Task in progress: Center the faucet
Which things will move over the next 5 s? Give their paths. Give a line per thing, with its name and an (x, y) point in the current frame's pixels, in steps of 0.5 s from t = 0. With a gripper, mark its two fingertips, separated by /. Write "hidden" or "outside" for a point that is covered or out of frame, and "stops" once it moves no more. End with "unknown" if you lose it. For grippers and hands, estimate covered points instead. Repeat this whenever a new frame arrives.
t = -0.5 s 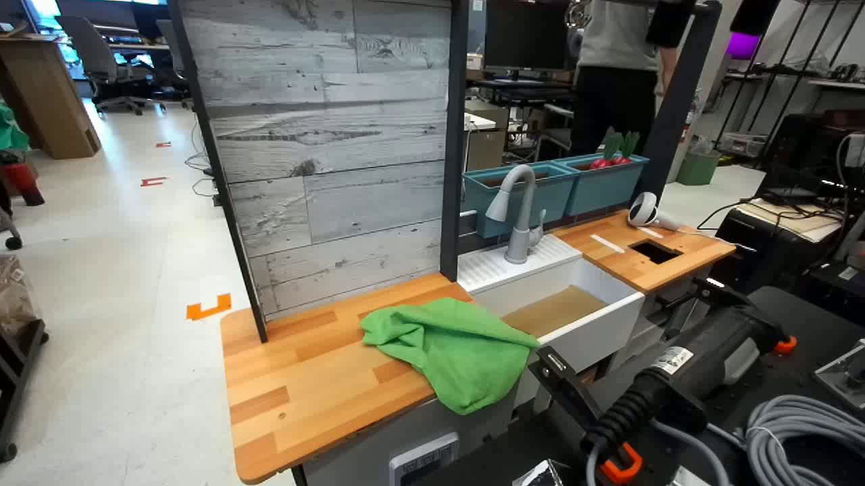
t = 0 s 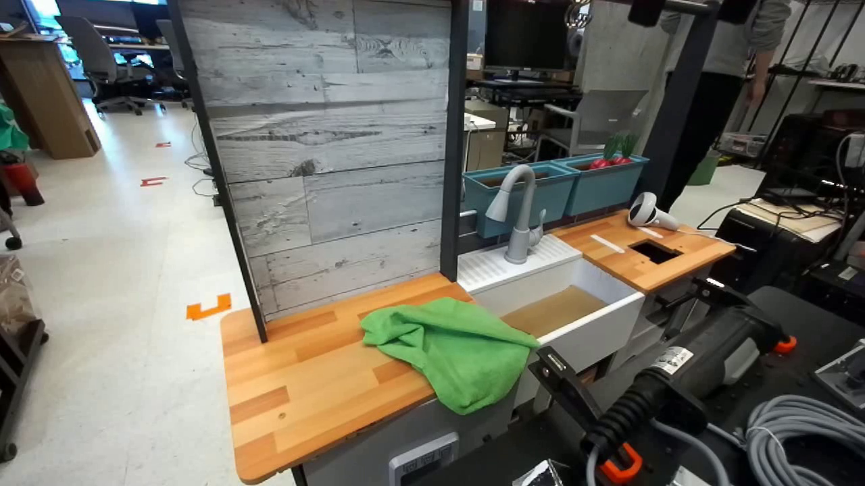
gray toy faucet: (515, 212) (515, 212) (515, 212) (515, 212) (515, 212) (515, 212) (515, 212) (519, 212) (527, 214) (533, 215) (536, 215)
gripper: (729, 18)/(647, 22) (675, 27)/(600, 9) (627, 102)/(570, 77) (566, 140)/(521, 108) (547, 171)/(509, 141) (535, 188)/(500, 159) (513, 185)/(495, 169) (523, 190)/(512, 185) (546, 190)/(534, 188) (557, 189)/(545, 190) (564, 189)/(554, 190)

